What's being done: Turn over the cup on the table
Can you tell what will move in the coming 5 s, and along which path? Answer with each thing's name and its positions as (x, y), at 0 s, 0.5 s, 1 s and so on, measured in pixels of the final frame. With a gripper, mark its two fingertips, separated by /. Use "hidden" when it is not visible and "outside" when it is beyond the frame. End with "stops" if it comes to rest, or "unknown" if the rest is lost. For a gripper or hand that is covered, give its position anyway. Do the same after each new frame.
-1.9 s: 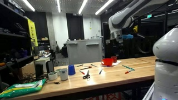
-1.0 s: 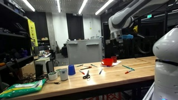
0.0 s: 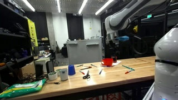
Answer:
gripper: (118, 58)/(114, 61) (107, 61)/(104, 65) (106, 61)/(103, 65) (106, 61)/(103, 65) (98, 61)/(95, 65) (90, 63)/(86, 67) stops

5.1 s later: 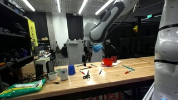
blue plastic cup: (72, 70) (72, 70) (72, 70) (72, 70) (72, 70) (72, 70) (72, 70) (72, 70) (71, 70) (73, 69) (76, 67)
gripper: (89, 62)/(85, 66) (79, 60)/(75, 64) (75, 60)/(70, 64) (75, 60)/(70, 64) (76, 62)/(71, 65) (76, 64)/(71, 67) (76, 65)/(71, 68) (75, 67)/(70, 70) (74, 68)/(70, 70) (75, 67)/(72, 70) (78, 64)/(75, 66)

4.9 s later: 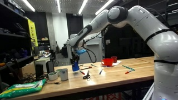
blue plastic cup: (75, 66) (77, 67) (78, 68) (79, 70) (81, 72) stops
gripper: (77, 64)/(74, 67) (79, 64)/(76, 65) (80, 67)/(77, 68) (76, 66)/(73, 68) (65, 62)/(61, 65) (67, 57)/(62, 61) (73, 57)/(68, 61) (74, 58)/(68, 61) (74, 58)/(68, 61) (75, 58)/(69, 62) (76, 64)/(69, 68)

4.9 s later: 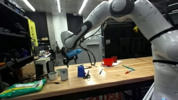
blue plastic cup: (81, 72) (81, 72) (81, 72) (81, 72) (81, 72) (80, 72) (79, 70) (79, 67) (83, 66) (83, 68) (81, 70)
gripper: (76, 63)/(68, 67) (80, 64)/(73, 68) (82, 60)/(75, 63) (84, 63)/(76, 66) (84, 66)/(77, 68) (84, 68)/(77, 70) (83, 68)/(77, 69) (82, 64)/(76, 64) (86, 63)/(81, 63) (86, 64)/(80, 65) (84, 66)/(79, 67)

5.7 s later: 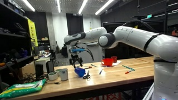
blue plastic cup: (80, 72) (78, 73) (76, 74) (75, 74) (74, 74) (75, 74) stops
gripper: (82, 66)/(76, 68) (77, 64)/(70, 66) (74, 58)/(67, 60) (71, 57)/(64, 61) stops

